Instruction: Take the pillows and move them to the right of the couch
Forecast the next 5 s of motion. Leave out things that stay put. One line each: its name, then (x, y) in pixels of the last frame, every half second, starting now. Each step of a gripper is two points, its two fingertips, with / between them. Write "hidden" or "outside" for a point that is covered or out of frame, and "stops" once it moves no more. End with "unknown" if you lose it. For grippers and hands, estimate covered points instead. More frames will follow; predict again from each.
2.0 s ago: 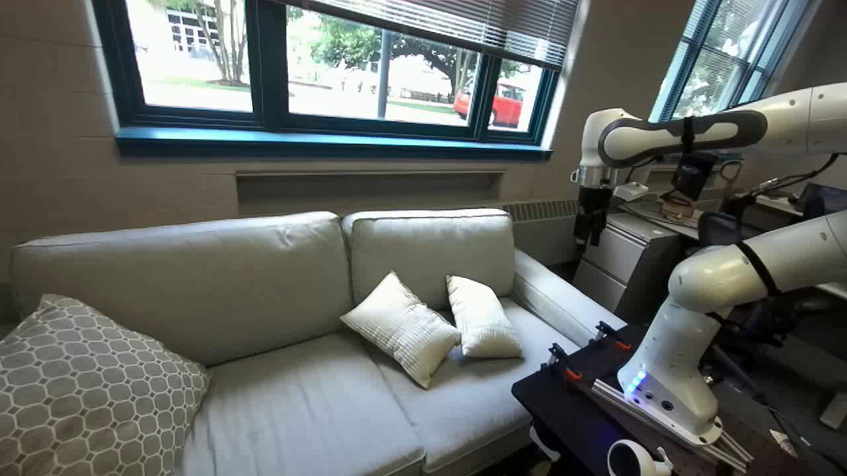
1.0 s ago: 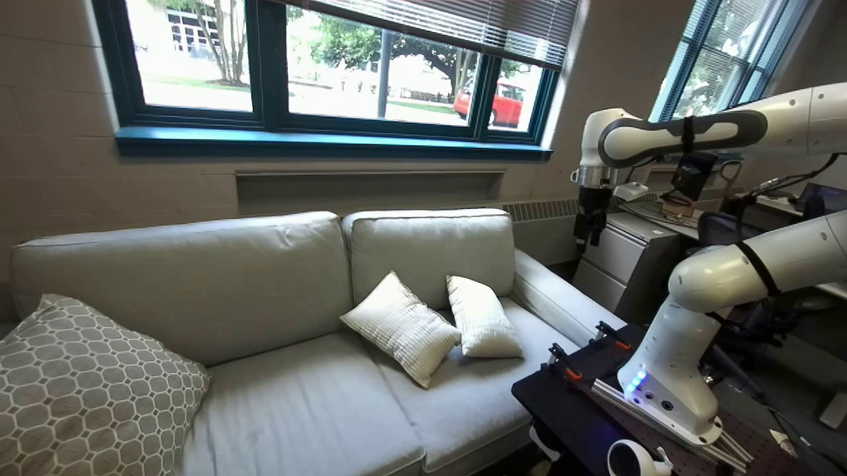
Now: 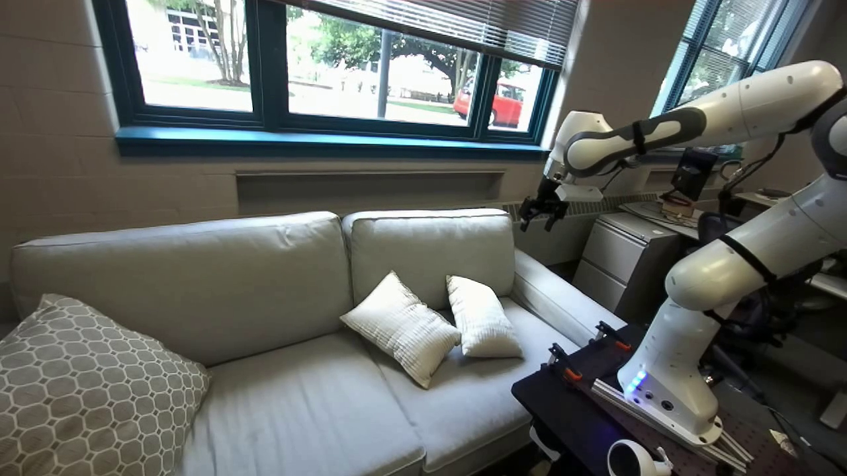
gripper: (547, 229)/(525, 230) (542, 231)/(519, 230) (540, 239)/(517, 239) (516, 253)/(493, 251) (497, 258)/(475, 255) (480, 265)/(458, 263) (475, 274)/(454, 274) (475, 273)/(454, 273) (474, 284)/(452, 284) (477, 302)/(456, 302) (481, 312)/(461, 313)

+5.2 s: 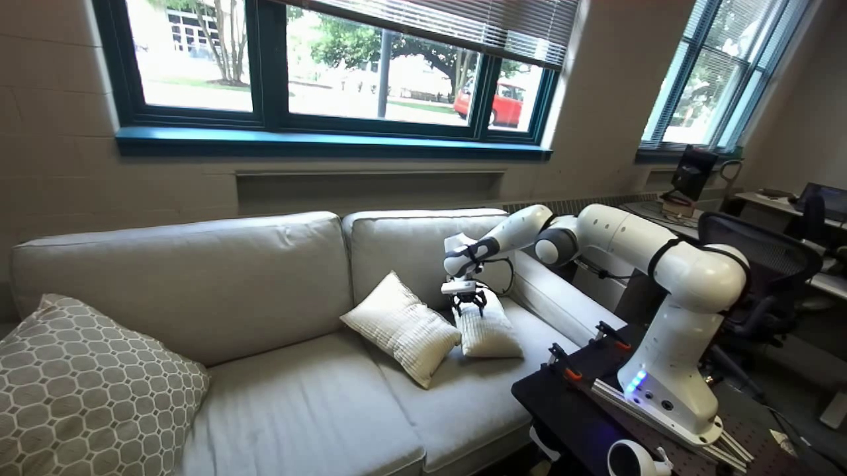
small white pillow: (482, 319) (483, 320) (483, 319) (485, 317) (497, 311) (516, 308) (529, 308) (535, 307) (543, 309) stops
gripper: (481, 313)/(462, 314) (482, 316)/(471, 317) (476, 313)/(475, 314) (479, 307)/(479, 307) (503, 299)/(502, 299) (533, 296)/(533, 295) (549, 301)/(549, 301) (551, 283)/(551, 282) (562, 274)/(561, 274) (543, 276)/(541, 275) (539, 275)/(534, 273)

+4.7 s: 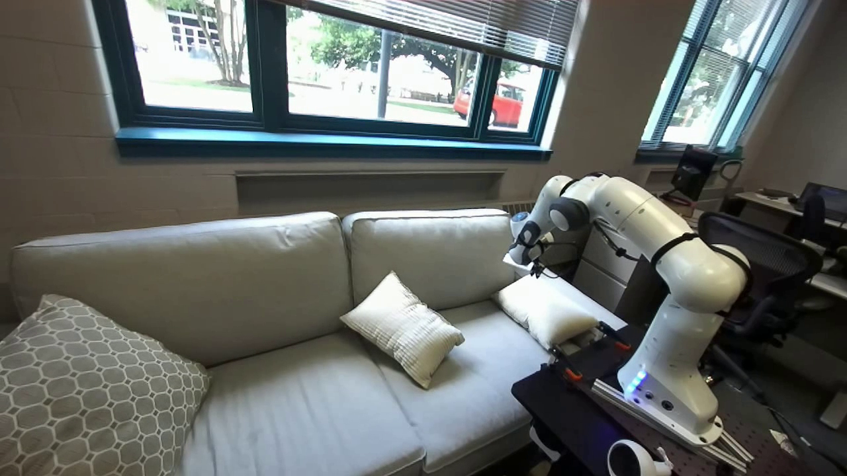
gripper: (538, 276)/(533, 274) (539, 275)/(534, 273) (539, 277)/(530, 273) (542, 281)/(528, 274) (565, 293)/(555, 284) (590, 307)/(584, 302) (599, 309)/(595, 306) (597, 309)/(593, 305) (597, 309)/(593, 305) (604, 308)/(601, 304) (613, 301)/(614, 300)

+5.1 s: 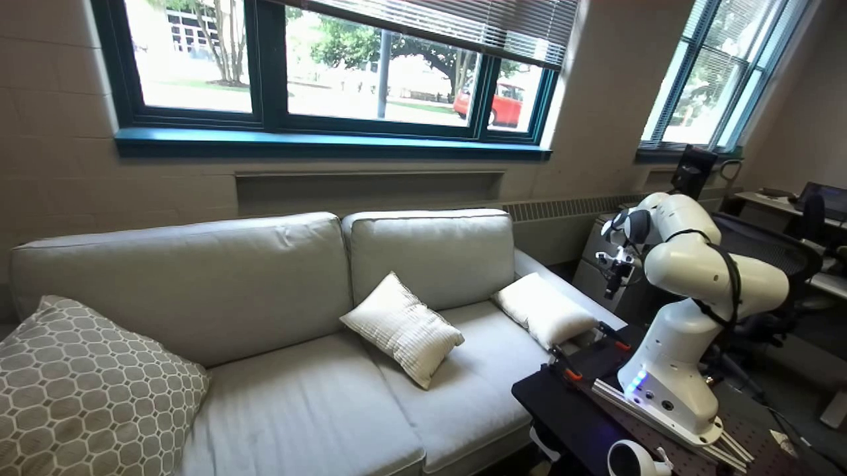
gripper: (608, 298)/(611, 299) (579, 292)/(588, 295) (562, 290)/(574, 294) (559, 299)/(573, 302) (564, 306)/(572, 308) (569, 306)/(570, 306) (570, 299)/(570, 299) (567, 282)/(568, 282) (554, 283)/(554, 283) (555, 294)/(559, 293) (571, 300)/(584, 297)

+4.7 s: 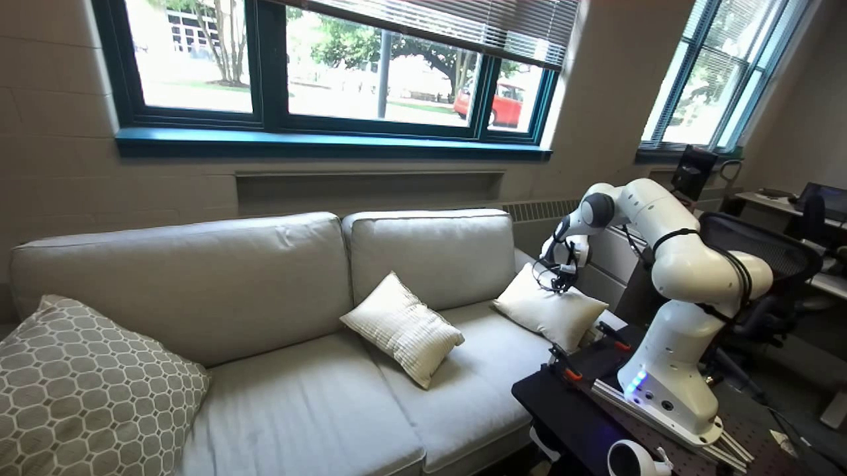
gripper: (558, 295)/(565, 293) (576, 303)/(590, 300) (584, 309)/(592, 307) (591, 308)/(594, 307) (594, 302)/(595, 301) (589, 300)/(594, 299) (583, 295)/(595, 291) (580, 283)/(591, 276) (557, 292)/(563, 283) (557, 293)/(563, 284) (501, 295)/(513, 290)

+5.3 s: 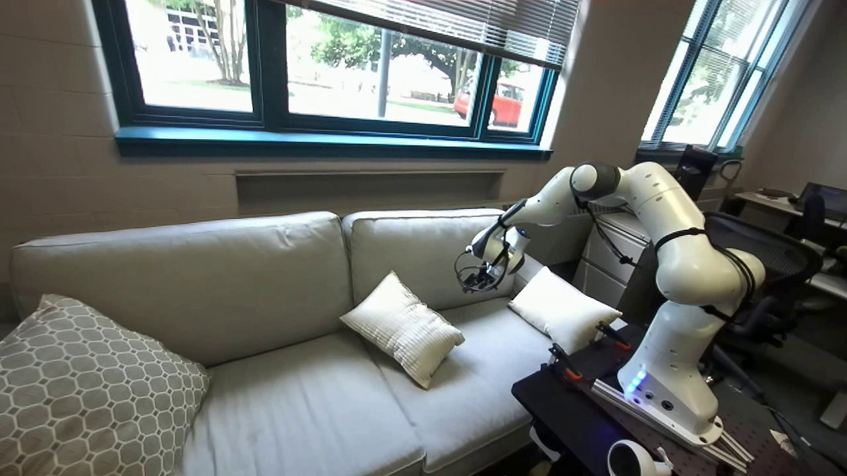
gripper: (467, 291)/(481, 289) (434, 284)/(450, 285) (434, 287)/(450, 288) (418, 315)/(434, 314) (415, 322)/(432, 319) (415, 317)/(431, 312) (416, 317)/(433, 311) (425, 311)/(439, 305) (433, 311)/(442, 305) (436, 316)/(441, 314) (433, 318)/(436, 319)

